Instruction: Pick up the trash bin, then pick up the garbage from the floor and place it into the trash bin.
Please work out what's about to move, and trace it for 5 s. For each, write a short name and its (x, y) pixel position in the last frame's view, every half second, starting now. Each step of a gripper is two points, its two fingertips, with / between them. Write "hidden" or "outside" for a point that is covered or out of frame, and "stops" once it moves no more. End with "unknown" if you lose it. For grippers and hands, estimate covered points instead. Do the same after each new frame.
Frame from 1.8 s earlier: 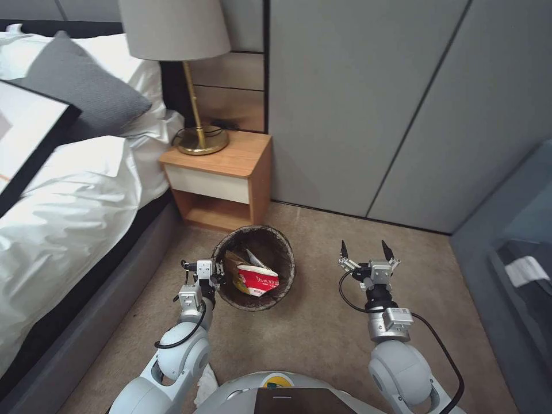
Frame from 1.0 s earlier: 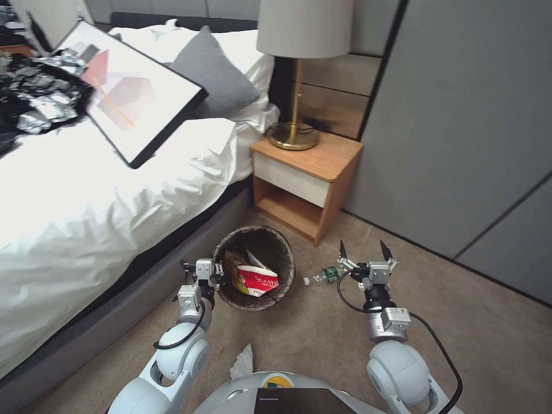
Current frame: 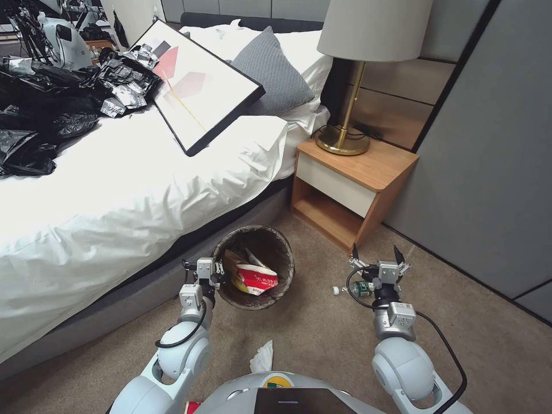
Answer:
robot's right gripper: (393, 247)/(355, 244) (393, 248)/(355, 245) (393, 247)/(355, 244) (401, 243)/(363, 243) (407, 239)/(373, 247) (405, 246)/(378, 261) (401, 257)/(381, 277) (375, 263)/(361, 286) (361, 276)/(349, 299) (355, 285)/(345, 309) (359, 289)/(348, 312)

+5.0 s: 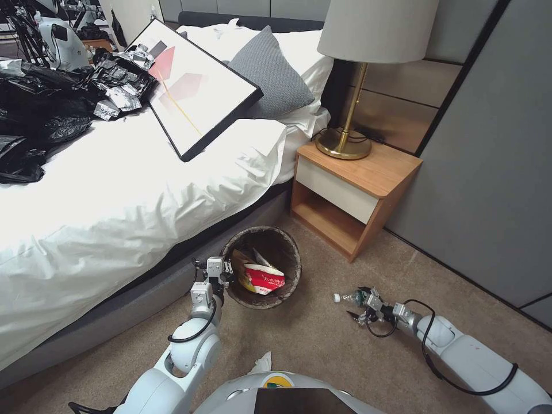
round brown trash bin: (261, 267) (262, 267) (261, 266) (261, 266) (262, 269) (263, 272) (265, 274) stops
plastic bottle with green label: (355, 298) (354, 298) (353, 297) (353, 295) (351, 273) (346, 230) (329, 216) (302, 236) (286, 266) (275, 282) (266, 285)
robot's right gripper: (359, 289)/(348, 312) (364, 288)/(352, 310) (359, 289)/(349, 308) (355, 293)/(351, 302) (353, 271)/(347, 277) (349, 222)/(340, 227) (327, 202)/(317, 207) (298, 229)/(288, 237) (283, 265)/(275, 275) (277, 273)/(269, 283) (285, 269)/(266, 292)

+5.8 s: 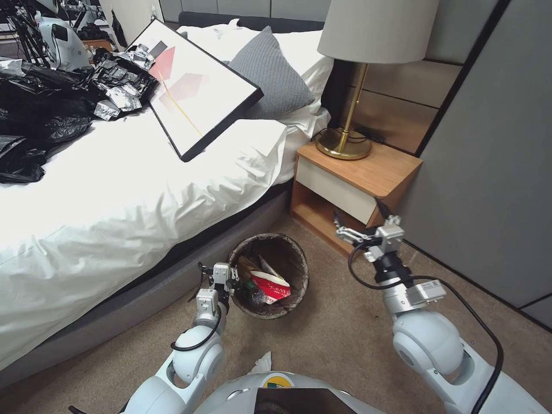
crumpled white tissue: (260, 368) (260, 368) (264, 368) (273, 369) (283, 369) (301, 374) (318, 381) (322, 380) (320, 376) (317, 359) (312, 334)
robot's right gripper: (361, 199)/(323, 210) (392, 233)/(352, 235) (379, 250)/(342, 251) (374, 252)/(337, 253) (373, 252)/(336, 253) (373, 251)/(336, 252) (370, 249)/(333, 250) stops

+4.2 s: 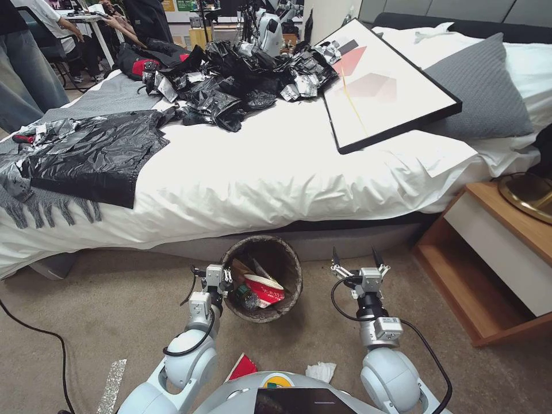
round brown trash bin: (261, 279) (261, 277) (260, 275) (256, 272) (247, 269) (246, 268) stops
plastic bottle with green label: (247, 296) (246, 294) (246, 292) (242, 289) (234, 287) (233, 286) stops
crumpled white tissue: (319, 374) (315, 349) (310, 323) stops
robot's left gripper: (230, 257)/(231, 258) (229, 257)/(230, 257) (229, 256)/(230, 256) (228, 255)/(229, 255) (215, 253)/(216, 253) stops
robot's right gripper: (371, 248)/(335, 248) (371, 248)/(335, 248) (371, 247)/(334, 247) (370, 247)/(334, 246) (362, 267)/(332, 266) (342, 289)/(316, 287) (331, 301)/(305, 300) (330, 316)/(303, 313) (321, 316)/(296, 312) stops

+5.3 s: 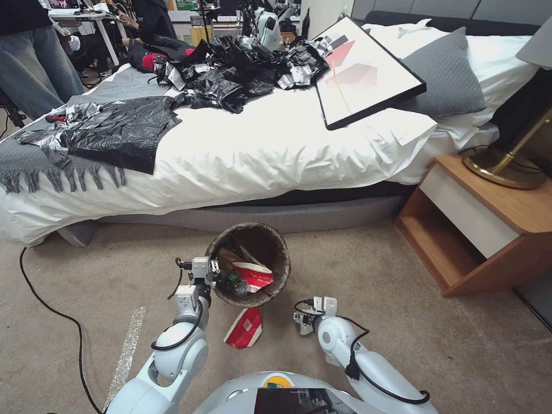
round brown trash bin: (248, 264) (248, 264) (248, 263) (249, 263) (251, 265) (253, 271) (255, 275) (256, 274) (256, 272) (255, 270) (253, 268)
plastic bottle with green label: (235, 282) (235, 282) (235, 281) (236, 281) (238, 284) (240, 290) (241, 294) (242, 292) (242, 289) stops
crumpled white tissue: (310, 321) (310, 321) (310, 322) (310, 322) (316, 303) (325, 253) (308, 221) (272, 237) (257, 259) (257, 268) (255, 277)
robot's left gripper: (216, 248)/(216, 248) (217, 247)/(217, 247) (217, 247)/(217, 247) (217, 247)/(217, 247) (218, 247)/(218, 247) (222, 252)/(222, 252) (224, 257)/(224, 257) (227, 256)/(227, 256) stops
robot's right gripper: (321, 319)/(295, 315) (324, 320)/(298, 314) (319, 323)/(303, 319) (313, 322)/(308, 321) (314, 313)/(314, 313) (330, 264)/(330, 264) (318, 208)/(318, 208) (271, 231)/(271, 231) (256, 255)/(256, 255) (263, 254)/(251, 263) (272, 245)/(245, 264)

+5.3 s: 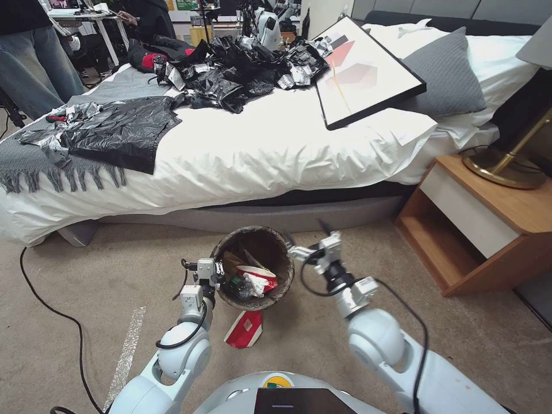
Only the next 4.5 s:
round brown trash bin: (252, 267) (245, 266) stops
robot's left gripper: (221, 251)/(221, 251) (214, 249)/(214, 249) (210, 251)/(210, 251) (210, 252)/(210, 252) (210, 251)/(210, 251) (210, 251)/(210, 251) (209, 250)/(209, 249) (210, 250)/(210, 250) (212, 249)/(212, 249) (215, 249)/(215, 249)
robot's right gripper: (312, 221)/(281, 233) (373, 223)/(336, 227) (367, 240)/(332, 243) (357, 243)/(323, 247) (355, 244)/(321, 248) (354, 245)/(320, 249) (361, 242)/(328, 247) (364, 235)/(339, 253) (359, 250)/(344, 277) (345, 275)/(339, 306)

